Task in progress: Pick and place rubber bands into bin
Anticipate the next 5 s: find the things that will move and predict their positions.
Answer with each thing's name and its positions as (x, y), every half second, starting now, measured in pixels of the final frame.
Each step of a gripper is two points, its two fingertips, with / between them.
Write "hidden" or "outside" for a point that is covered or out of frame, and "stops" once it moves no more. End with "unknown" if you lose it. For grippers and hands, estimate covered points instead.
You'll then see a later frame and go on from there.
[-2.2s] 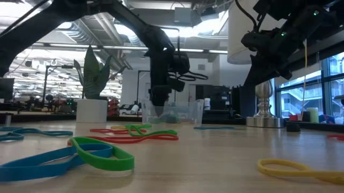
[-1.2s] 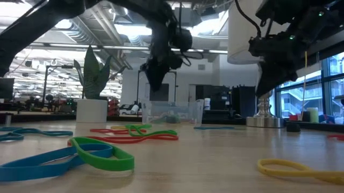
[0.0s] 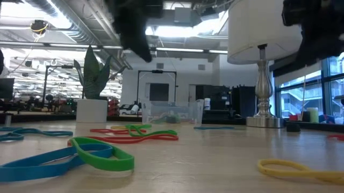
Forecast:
black rubber band: hidden hidden hidden hidden hidden (195, 46) (178, 85) (183, 113) (184, 118) stops
robot's left gripper: (149, 63)/(149, 63) (92, 48)/(92, 48) (85, 33)/(85, 33) (81, 32)/(81, 32) (89, 37)/(89, 37) (100, 40)/(100, 40) (106, 44)/(106, 44) (106, 44)/(106, 44) (106, 44)/(106, 44) (104, 48)/(102, 43) (83, 80)/(80, 76)
robot's right gripper: (297, 67)/(297, 67) outside outside outside outside (183, 45)/(183, 45) (167, 93)/(167, 93) (181, 111)/(184, 110) (183, 90)/(186, 91) (214, 70)/(214, 70) (275, 83)/(275, 83)

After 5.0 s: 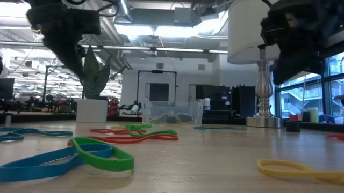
long blue rubber band: (33, 134) (33, 134) (33, 134) (57, 111) (112, 78) (160, 84) (184, 101) (178, 111) (175, 115) stops
robot's left gripper: (83, 80)/(80, 76) (41, 112)/(39, 111) (25, 135)/(23, 136) (45, 117)/(45, 117) (152, 50)/(152, 50) (181, 58)/(181, 58) (184, 101)/(184, 101) (181, 105)/(183, 105) (174, 83)/(177, 82) (154, 54)/(154, 54) (131, 48)/(131, 48)
robot's right gripper: (275, 83)/(275, 83) (304, 94)/(304, 94) (318, 85)/(318, 85) (324, 85)/(324, 85) (323, 84)/(323, 84) (301, 78)/(301, 78) (285, 76)/(285, 76) (278, 78)/(278, 79) (278, 79)/(278, 79) (278, 78)/(278, 79) (273, 72)/(273, 73)

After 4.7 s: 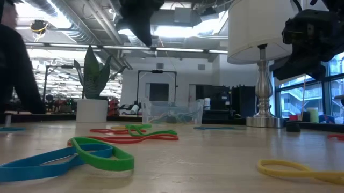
green rubber band: (151, 131) (151, 131) (151, 131) (151, 131) (156, 133) (162, 108) (162, 77) (162, 95) (164, 107) (165, 112) (166, 116)
robot's left gripper: (150, 47)/(150, 47) (109, 66)/(109, 66) (78, 79)/(78, 79) (60, 72)/(60, 72) (57, 69)/(57, 69) (59, 71)/(59, 71) (78, 76)/(78, 76) (88, 79)/(88, 79) (88, 80)/(88, 80) (86, 80)/(86, 80) (90, 81)/(88, 78)
robot's right gripper: (278, 78)/(278, 79) (269, 66)/(269, 66) (227, 42)/(227, 43) (171, 92)/(173, 94) (163, 137)/(165, 135) (161, 95)/(161, 95) (165, 61)/(165, 61) (165, 95)/(165, 95) (162, 100)/(164, 100) (161, 81)/(164, 82) (187, 62)/(187, 63)

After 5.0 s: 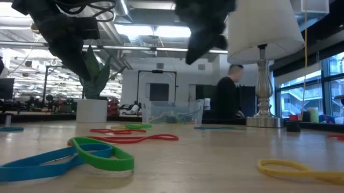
long blue rubber band: (175, 116) (175, 116) (175, 116) (175, 116) (175, 116) (175, 116) (175, 116) (175, 116) (167, 117) (167, 117) (173, 117)
blue rubber band: (10, 129) (10, 129) (10, 129) (11, 129) (47, 106) (122, 73) (182, 78) (178, 114) (170, 117) (170, 117) (175, 117)
clear plastic bin: (173, 113) (173, 113) (173, 113) (173, 113) (173, 113) (173, 113) (173, 113) (173, 113) (160, 112) (160, 112) (166, 112)
black rubber band: (184, 118) (184, 118) (184, 118) (184, 118) (184, 118) (184, 118) (184, 118) (184, 118) (173, 118) (173, 118) (178, 118)
robot's left gripper: (90, 81)/(88, 78) (69, 78)/(65, 76) (22, 99)/(11, 100) outside (38, 106)/(38, 106) (137, 50)/(137, 50) (185, 66)/(185, 66) (182, 111)/(182, 111) (158, 121)/(158, 121) (175, 109)/(176, 110) (192, 108)/(194, 108)
robot's right gripper: (187, 62)/(187, 63) (267, 78)/(267, 78) (290, 70)/(290, 70) (293, 60)/(293, 60) (293, 59)/(293, 60) (291, 72)/(291, 72) (295, 98)/(295, 98) (278, 97)/(278, 97) stops

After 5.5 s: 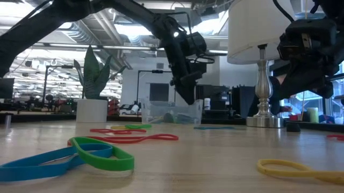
red rubber band: (338, 137) (338, 137) (338, 137) (338, 137) (338, 137) (338, 137) (275, 88) (182, 74) (159, 94) (158, 112) (159, 115)
robot's left gripper: (191, 105)/(193, 105) (170, 82)/(172, 81) (163, 54)/(163, 54) (120, 50)/(120, 50) (103, 42)/(103, 42) (91, 44)/(91, 44) (89, 54)/(89, 54) (93, 51)/(93, 51) (93, 51)/(93, 51) (90, 55)/(90, 55) (90, 54)/(90, 54)
robot's right gripper: (277, 96)/(277, 96) (277, 93)/(277, 93) (275, 70)/(275, 70) (335, 90)/(335, 90) outside outside (262, 67)/(262, 67) (178, 44)/(178, 44) (158, 82)/(158, 82) (154, 101)/(158, 101) (160, 98)/(169, 98)

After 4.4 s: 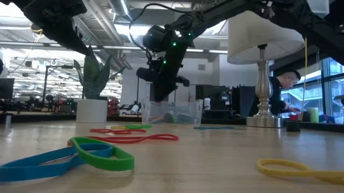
red rubber band: (158, 112) (159, 114) (159, 118) stops
black rubber band: hidden hidden hidden hidden hidden hidden hidden hidden hidden (132, 46) (165, 76)
robot's left gripper: (90, 55)/(90, 55) (90, 54)/(90, 54) (94, 50)/(94, 50) (94, 50)/(94, 50) (95, 47)/(95, 47) (76, 55)/(76, 55) outside outside outside (143, 50)/(143, 50) (172, 76)/(172, 76)
robot's right gripper: (156, 100)/(158, 101) (158, 99)/(167, 99) (165, 98)/(173, 98) (168, 94)/(174, 94) (189, 67)/(189, 67) (265, 73)/(265, 74) (296, 93)/(296, 93) (296, 92)/(295, 92) (296, 92)/(296, 92) (270, 74)/(270, 74) (261, 70)/(261, 70)

